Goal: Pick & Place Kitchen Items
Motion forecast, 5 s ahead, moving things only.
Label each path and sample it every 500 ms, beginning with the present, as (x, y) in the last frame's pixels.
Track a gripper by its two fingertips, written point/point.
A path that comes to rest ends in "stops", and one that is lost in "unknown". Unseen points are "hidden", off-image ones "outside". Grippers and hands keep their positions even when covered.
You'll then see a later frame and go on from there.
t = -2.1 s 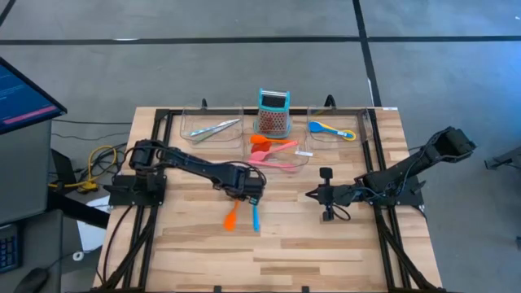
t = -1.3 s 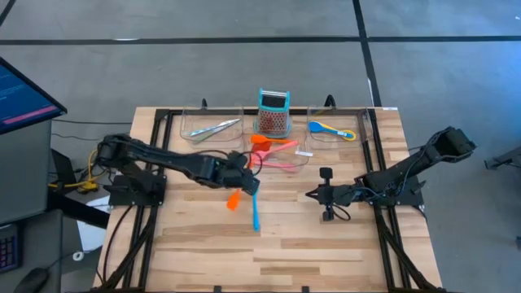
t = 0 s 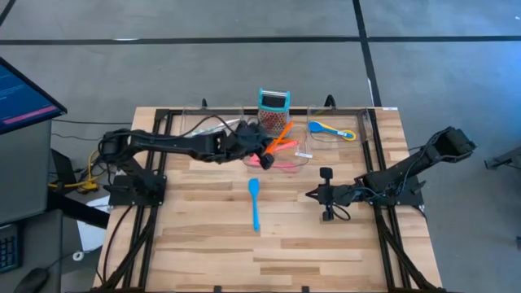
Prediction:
blue spatula: (255, 204) (255, 204) (255, 204) (255, 204) (255, 204) (255, 204) (252, 205) (243, 208) (238, 207) (233, 205) (228, 203)
robot's left gripper: (273, 139)/(273, 139) (264, 174)/(264, 174) (251, 193)/(251, 193) (253, 210)/(253, 210) (267, 219)/(267, 219) (261, 216)/(261, 216) (255, 222)/(255, 222) (242, 225)/(242, 225) (221, 221)/(221, 221) (212, 217)/(212, 217) (215, 220)/(215, 220)
robot's right gripper: (305, 195)/(305, 195) (303, 195)/(303, 195) (302, 195)/(302, 195) (299, 202)/(299, 202) (288, 202)/(288, 202) (288, 205)/(288, 205) (288, 205)/(288, 205) (284, 206)/(284, 206) (283, 207)/(283, 207) (283, 209)/(283, 209) (282, 216)/(282, 216)

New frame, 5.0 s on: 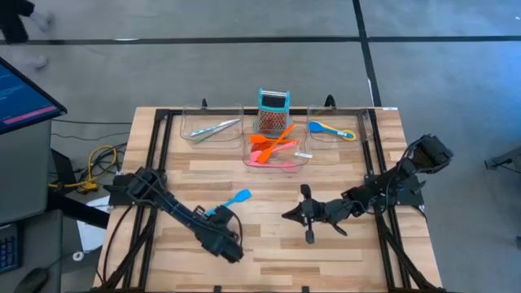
robot's left gripper: (215, 220)/(215, 220) (205, 220)/(205, 220) (196, 203)/(197, 203) (207, 211)/(207, 211) (204, 216)/(204, 216) (204, 217)/(204, 217) (203, 216)/(203, 216) (203, 214)/(203, 214) (207, 211)/(207, 211) (212, 208)/(212, 209) (215, 213)/(215, 213)

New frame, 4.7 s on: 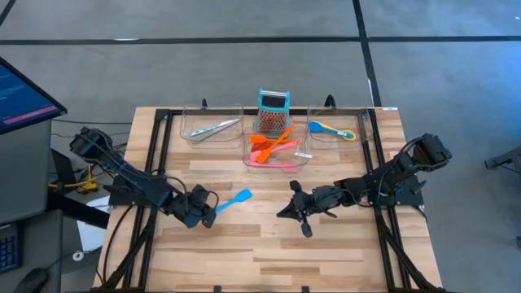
robot's left gripper: (215, 211)/(215, 211) (214, 213)/(214, 213) (215, 212)/(215, 212) (218, 206)/(218, 206) (212, 210)/(212, 210) (223, 213)/(223, 213) (228, 207)/(228, 207) (216, 223)/(216, 223) (204, 210)/(204, 210) (211, 209)/(211, 209) (211, 213)/(211, 213)
robot's right gripper: (277, 216)/(277, 216) (277, 216)/(277, 216) (277, 216)/(277, 216) (278, 217)/(278, 217) (278, 218)/(278, 218) (275, 207)/(275, 207) (274, 197)/(274, 197) (274, 191)/(274, 191) (274, 186)/(274, 186) stops

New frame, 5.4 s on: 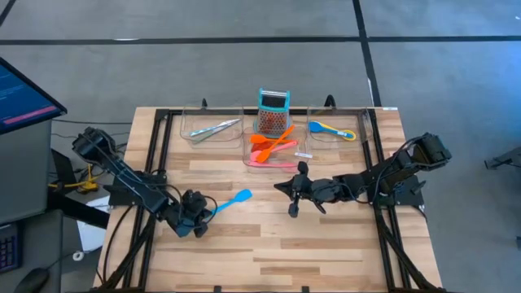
robot's right gripper: (274, 186)/(274, 186) (274, 186)/(274, 186) (274, 186)/(274, 186) (274, 186)/(274, 186) (274, 185)/(274, 185) (274, 186)/(274, 186) (274, 186)/(274, 186) (274, 186)/(274, 186) (271, 192)/(271, 192) (246, 205)/(246, 205) (250, 206)/(250, 206)

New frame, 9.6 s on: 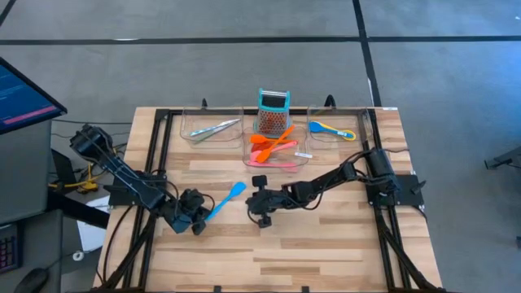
robot's right gripper: (245, 203)/(245, 203) (243, 201)/(243, 201) (243, 199)/(243, 199) (243, 198)/(242, 193) (234, 196)/(233, 188) (238, 195)/(235, 188) (241, 195)/(239, 188) (243, 194)/(240, 188) stops

